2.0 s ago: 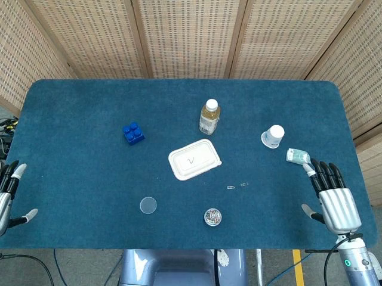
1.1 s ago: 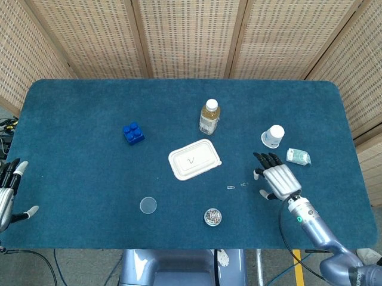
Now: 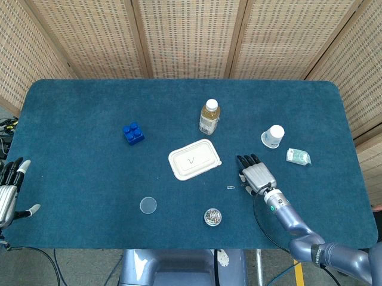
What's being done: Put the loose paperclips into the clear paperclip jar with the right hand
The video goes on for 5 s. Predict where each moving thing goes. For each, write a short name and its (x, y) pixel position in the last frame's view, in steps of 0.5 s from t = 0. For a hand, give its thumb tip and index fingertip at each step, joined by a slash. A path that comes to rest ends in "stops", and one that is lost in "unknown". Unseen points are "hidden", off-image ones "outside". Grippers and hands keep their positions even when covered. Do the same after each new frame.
small metal paperclip: (244, 184) (244, 184) (244, 187) (241, 188) (221, 200) hidden hidden hidden hidden hidden hidden
right robot hand: (247, 188)/(244, 181) (247, 187)/(244, 181) (245, 188)/(244, 185) (243, 188)/(241, 185) (223, 200)/(221, 198) (210, 212)/(208, 209) (209, 216)/(207, 214) (210, 217)/(207, 214) (212, 213)/(207, 207) (221, 195)/(216, 189) (230, 190)/(226, 184)

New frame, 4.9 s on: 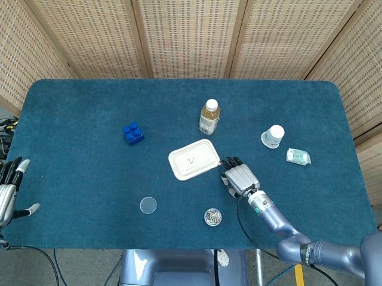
right robot hand: (230, 190)/(227, 184) (228, 191)/(224, 185) (230, 189)/(227, 184) (231, 189)/(229, 184) (233, 188)/(230, 185) (235, 188)/(233, 185) (230, 189)/(229, 186) (211, 211)/(208, 208) (208, 217)/(206, 214) (209, 218)/(207, 216) (212, 219)/(207, 213)

